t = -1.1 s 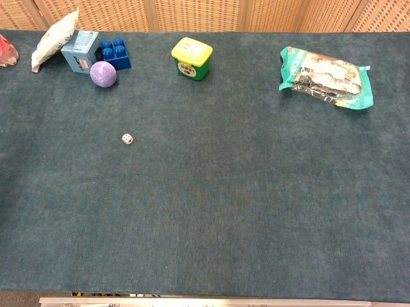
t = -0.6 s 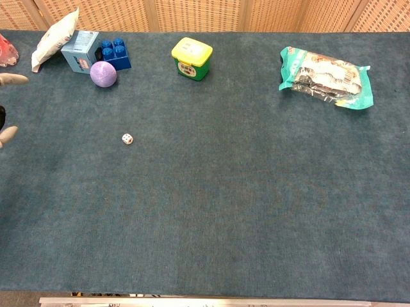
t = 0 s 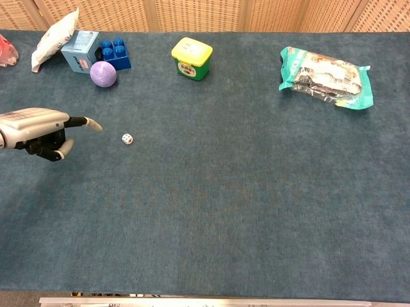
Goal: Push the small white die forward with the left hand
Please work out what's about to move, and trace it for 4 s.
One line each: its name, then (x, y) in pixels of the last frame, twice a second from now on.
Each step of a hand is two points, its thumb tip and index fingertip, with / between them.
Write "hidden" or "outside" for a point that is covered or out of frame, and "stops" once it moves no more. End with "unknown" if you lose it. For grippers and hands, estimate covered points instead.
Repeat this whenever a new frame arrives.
small white die: (127, 139) (127, 139) (132, 135) (135, 130) (135, 129) (134, 124) (132, 120) stops
left robot hand: (72, 141)/(101, 130) (91, 149)/(118, 140) (103, 145)/(130, 137) (108, 142)/(134, 133) (111, 142)/(136, 133) (114, 133)/(137, 123) (100, 121)/(122, 100) (81, 115)/(101, 81) outside

